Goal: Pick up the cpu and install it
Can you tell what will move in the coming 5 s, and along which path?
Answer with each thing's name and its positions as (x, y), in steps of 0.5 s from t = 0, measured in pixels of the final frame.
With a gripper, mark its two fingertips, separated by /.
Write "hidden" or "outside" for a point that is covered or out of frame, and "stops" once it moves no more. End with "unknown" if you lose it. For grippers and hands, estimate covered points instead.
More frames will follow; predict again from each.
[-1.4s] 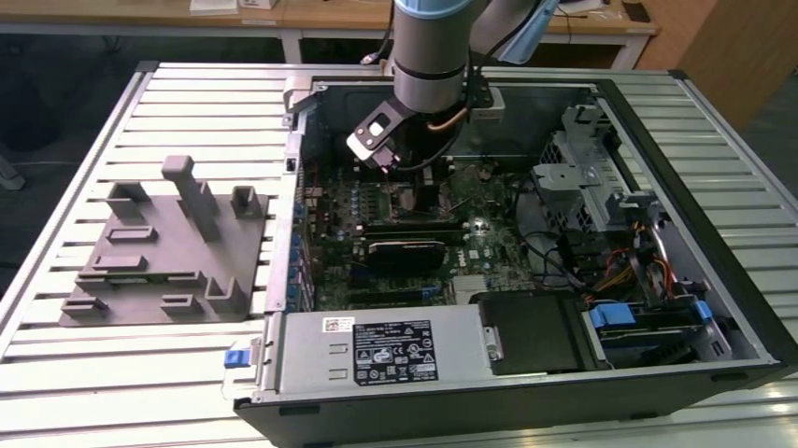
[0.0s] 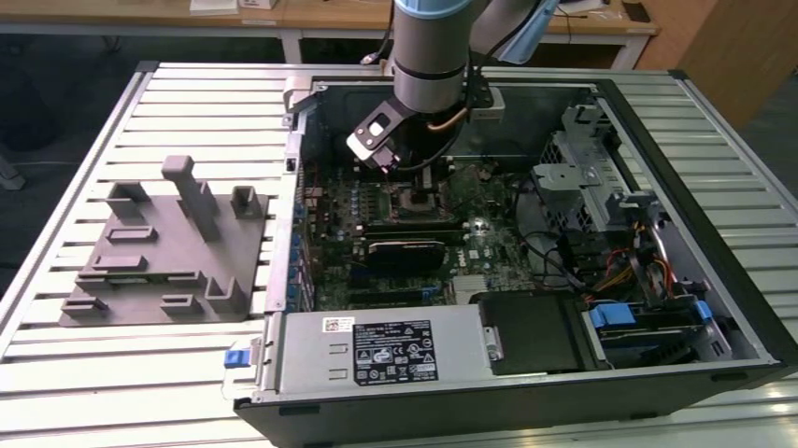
gripper: (418, 203)/(418, 203) (418, 203)/(418, 203) (418, 204)/(418, 203) (418, 204)/(418, 204) (418, 204)/(418, 204) (418, 202)/(418, 201) (419, 195)/(419, 195) (421, 187)/(421, 187) stops

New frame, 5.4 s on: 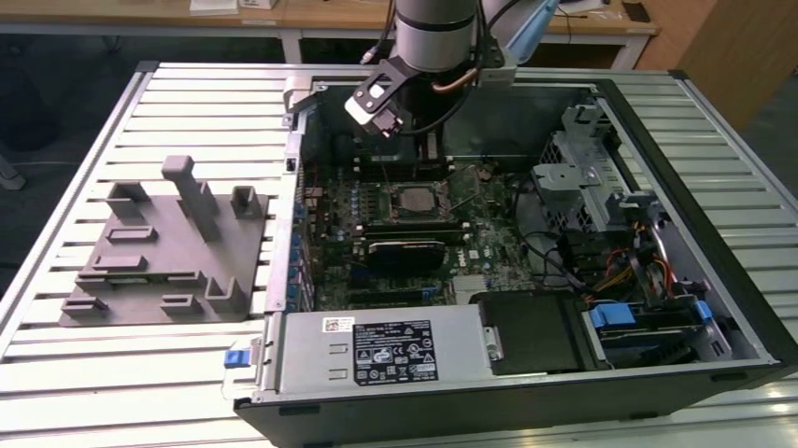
gripper: (422, 180)/(422, 180) (423, 178)/(423, 178) (423, 178)/(423, 178) (425, 178)/(425, 178) (428, 178)/(427, 178) (430, 178)/(430, 178) (433, 178)/(433, 178) (435, 178)/(435, 178) (438, 178)/(438, 178) (442, 178)/(442, 178) (446, 178)/(446, 177)

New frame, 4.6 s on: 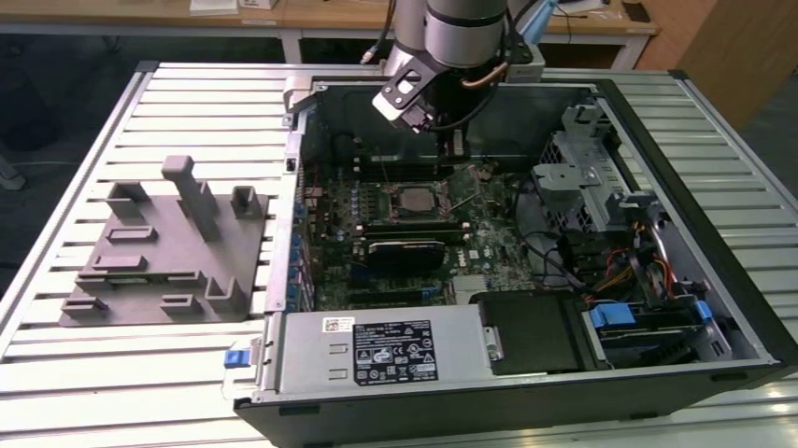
gripper: (443, 178)/(443, 177) (447, 178)/(447, 177) (451, 178)/(451, 177) (455, 178)/(455, 177) (460, 178)/(460, 177) (467, 177)/(467, 177) (477, 177)/(477, 177) (490, 177)/(489, 177) (491, 179)/(491, 179) (490, 183)/(490, 183) (488, 188)/(488, 187)

